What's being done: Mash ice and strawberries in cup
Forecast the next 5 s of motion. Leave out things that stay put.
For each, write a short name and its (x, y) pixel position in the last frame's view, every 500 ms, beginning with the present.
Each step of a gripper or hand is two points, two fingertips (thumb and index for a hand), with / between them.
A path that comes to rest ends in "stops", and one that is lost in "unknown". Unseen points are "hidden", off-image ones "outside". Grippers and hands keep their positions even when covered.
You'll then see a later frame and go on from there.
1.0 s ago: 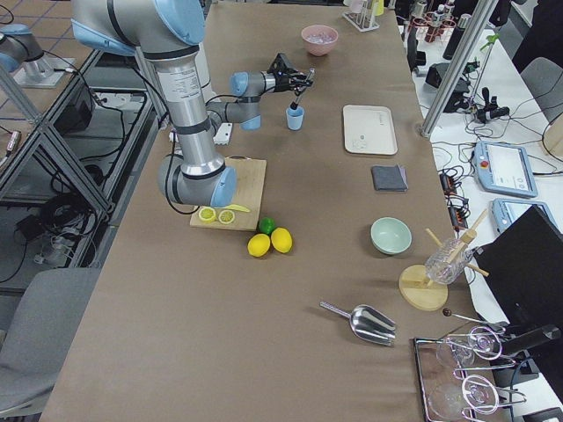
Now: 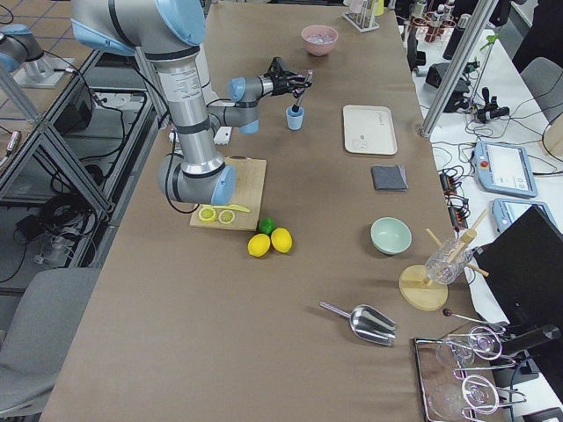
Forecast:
steel muddler with black tip: (303, 91) (302, 94) (302, 97) (302, 93) (312, 94) (332, 111) (353, 128) (345, 168) (336, 207) (330, 215) (325, 223)
robot's right gripper: (309, 80)/(312, 84) (308, 79)/(311, 83) (308, 87)/(311, 91) (307, 88)/(310, 92) (311, 64)/(314, 68) (340, 75)/(343, 80) (368, 120)/(370, 125) (359, 172)/(360, 177) (351, 207)/(351, 213) (342, 221)/(343, 227) (338, 224)/(339, 230)

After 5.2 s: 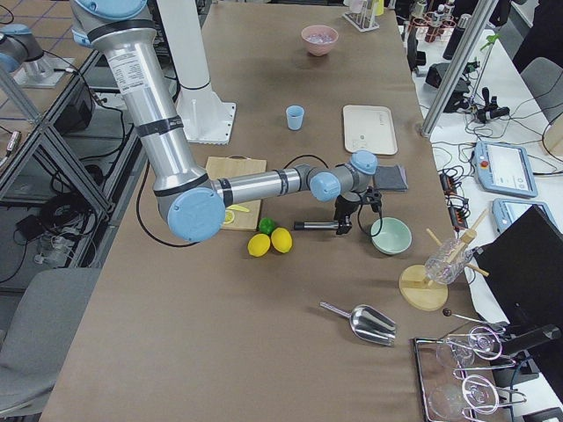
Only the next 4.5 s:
person's hand: outside outside outside outside outside (523, 19)/(516, 22) (509, 28)/(502, 33) (491, 39)/(484, 47) (494, 30)/(486, 37) (499, 19)/(491, 24)
robot's right gripper: (336, 222)/(338, 234) (338, 208)/(342, 229) (343, 216)/(347, 242) (321, 250)/(325, 281) (306, 258)/(308, 289) (300, 262)/(301, 294) (294, 268)/(296, 300) stops

